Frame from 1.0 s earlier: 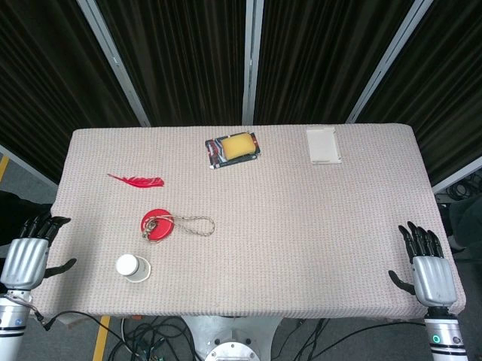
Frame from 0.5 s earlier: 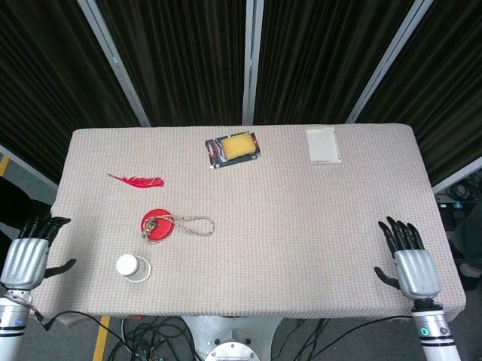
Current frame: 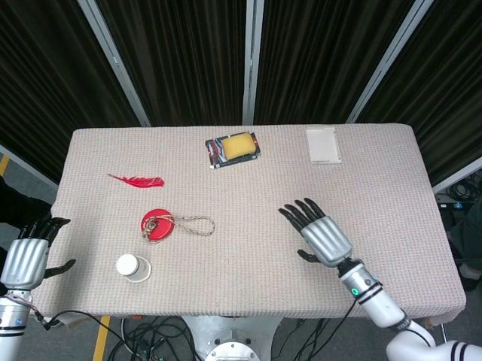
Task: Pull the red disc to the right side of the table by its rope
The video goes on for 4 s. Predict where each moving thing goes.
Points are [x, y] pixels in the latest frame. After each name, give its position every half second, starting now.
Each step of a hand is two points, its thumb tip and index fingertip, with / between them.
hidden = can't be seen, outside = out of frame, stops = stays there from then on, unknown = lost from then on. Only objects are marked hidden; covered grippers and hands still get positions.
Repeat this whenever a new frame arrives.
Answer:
red disc with rope: [157, 224] [157, 224] [157, 224] [157, 224] [157, 224] [157, 224] [192, 222] [284, 209] [343, 204]
left robot hand: [75, 261]/[69, 220] [72, 262]/[66, 222] [66, 262]/[60, 222] [61, 262]/[53, 221] [59, 262]/[52, 221] [62, 262]/[54, 222] [66, 262]/[59, 223] [71, 262]/[66, 223] [74, 262]/[69, 223]
right robot hand: [298, 251]/[279, 210] [238, 253]/[213, 216] [211, 250]/[188, 217] [194, 250]/[175, 217] [193, 245]/[175, 215] [205, 225]/[200, 216] [276, 193]/[273, 183] [374, 189]/[372, 182] [418, 187]/[416, 180]

